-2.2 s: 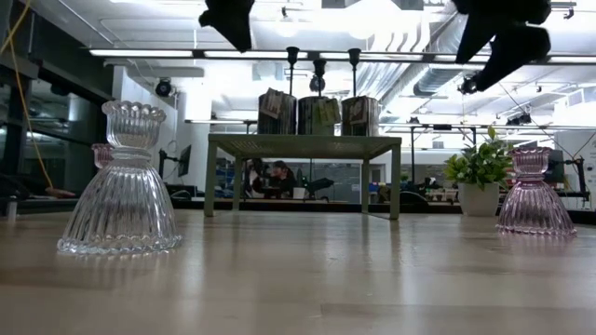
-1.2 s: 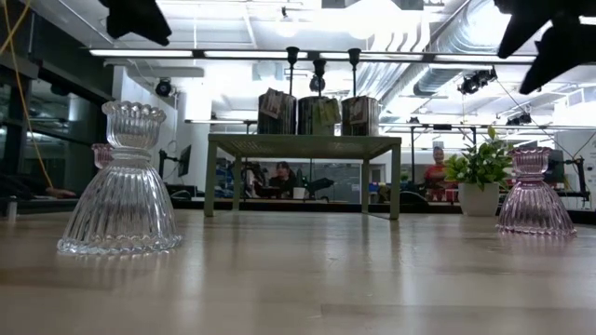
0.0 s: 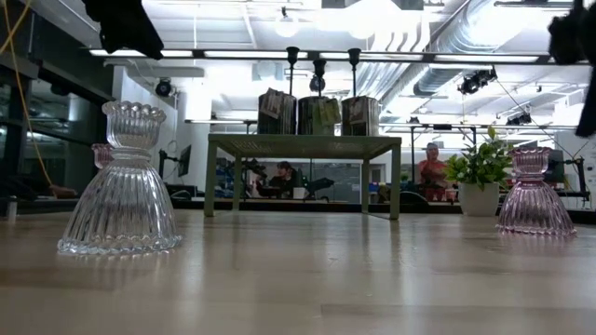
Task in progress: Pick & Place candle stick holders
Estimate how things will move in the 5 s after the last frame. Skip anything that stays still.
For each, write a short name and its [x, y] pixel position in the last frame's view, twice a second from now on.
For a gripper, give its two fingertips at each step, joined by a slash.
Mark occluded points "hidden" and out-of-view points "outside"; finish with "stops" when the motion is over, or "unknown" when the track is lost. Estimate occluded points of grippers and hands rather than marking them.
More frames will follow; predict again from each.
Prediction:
pink glass candlestick holder: [535, 191] [535, 191] [535, 191] [535, 191] [535, 191] [535, 191] [535, 191] [535, 191] [535, 191] [534, 191] [522, 154]
robot's right gripper: [577, 135]/outside [579, 137]/outside [538, 124]/[588, 138] [520, 121]/[554, 139] [543, 167]/[582, 173] [503, 174]/[543, 179] [497, 171]/[526, 175] [501, 173]/[523, 175] [506, 174]/[519, 175] [507, 175]/[520, 177] [498, 143]/[509, 146]

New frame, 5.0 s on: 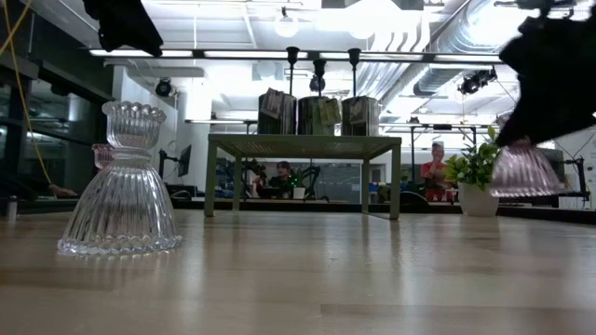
pink glass candlestick holder: [522, 154] [428, 93] [375, 91] [345, 95] [344, 107] [347, 114] stops
robot's right gripper: [498, 143]/[509, 146] [417, 78]/[425, 84] [357, 60]/[363, 68] [331, 75]/[340, 80] [334, 94]/[344, 98] [334, 107]/[345, 111] [335, 107]/[349, 111] [332, 102]/[348, 106] [332, 97]/[349, 102] [333, 86]/[351, 92] [334, 74]/[351, 80]

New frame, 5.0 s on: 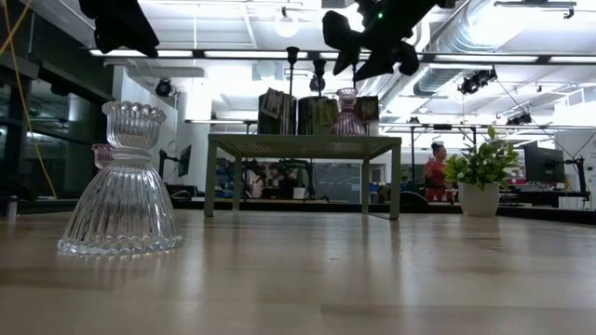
robot's left gripper: [158, 56]/[159, 47] [159, 56]/[159, 48] [155, 48]/[156, 39] [153, 47]/[153, 37] [153, 47]/[153, 37] [152, 47]/[153, 38] [147, 62]/[148, 53] [102, 71]/[99, 58] [84, 105]/[80, 94] [83, 118]/[80, 111] [103, 90]/[93, 77]
robot's right gripper: [334, 74]/[351, 80] [357, 53]/[373, 60] [374, 66]/[389, 72] [373, 81]/[386, 89] [364, 94]/[373, 102] [363, 93]/[367, 97] [369, 101]/[369, 101] [394, 120]/[394, 120] [408, 129]/[409, 133] [418, 122]/[412, 135] [387, 129]/[385, 140]

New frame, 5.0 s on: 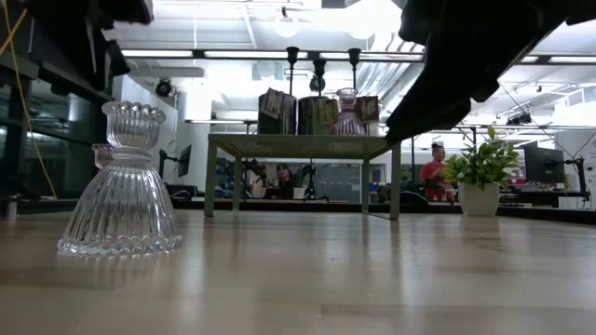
clear glass candlestick holder: [124, 180] [124, 180] [124, 180] [124, 180] [124, 180] [124, 180] [124, 180] [124, 180] [125, 178] [129, 171] [134, 165]
robot's left gripper: [103, 90]/[93, 77] [126, 93]/[112, 81] [110, 112]/[89, 97] [102, 171]/[12, 147] [150, 163]/[80, 145] [161, 156]/[98, 133] [135, 145]/[86, 134] [103, 151]/[70, 145] [134, 146]/[124, 136] [158, 162]/[158, 155] [160, 158]/[159, 155]
robot's right gripper: [387, 129]/[385, 140] [431, 103]/[432, 113] [461, 72]/[454, 96] [461, 71]/[455, 94] [462, 71]/[455, 94] [461, 72]/[454, 95] [461, 74]/[455, 97] [461, 75]/[455, 97] [462, 80]/[457, 102] stops

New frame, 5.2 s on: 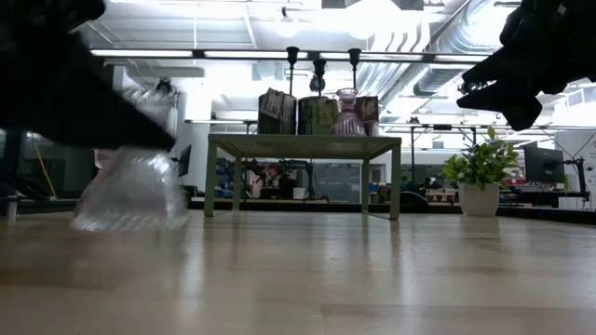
clear glass candlestick holder: [136, 162] [260, 109] [307, 92] [304, 100] [301, 108] [300, 111] stops
robot's left gripper: [171, 144]/[174, 140] [289, 87]/[302, 84] [312, 83]/[324, 81] [305, 97]/[317, 94] [304, 103]/[316, 101] [298, 107]/[310, 105] [298, 107]/[311, 105] [297, 107]/[310, 106] [299, 107]/[311, 106] [295, 106]/[312, 104] [294, 97]/[315, 94]

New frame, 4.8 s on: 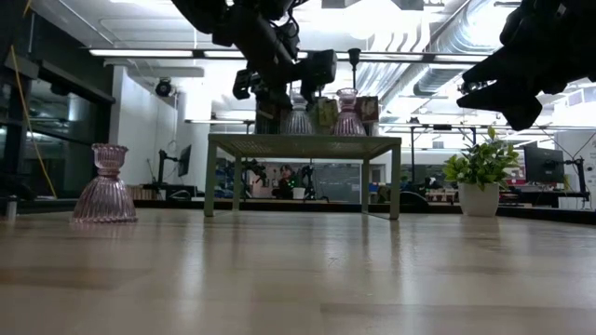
robot's left gripper: [292, 104]/[313, 101] [297, 91]/[318, 88] [305, 64]/[325, 61] [276, 36]/[291, 31] [196, 49]/[201, 43] [132, 96]/[134, 89] [86, 127]/[89, 120] [67, 173]/[65, 172] [93, 182]/[89, 181] [112, 160]/[110, 158] [116, 161]/[116, 161]

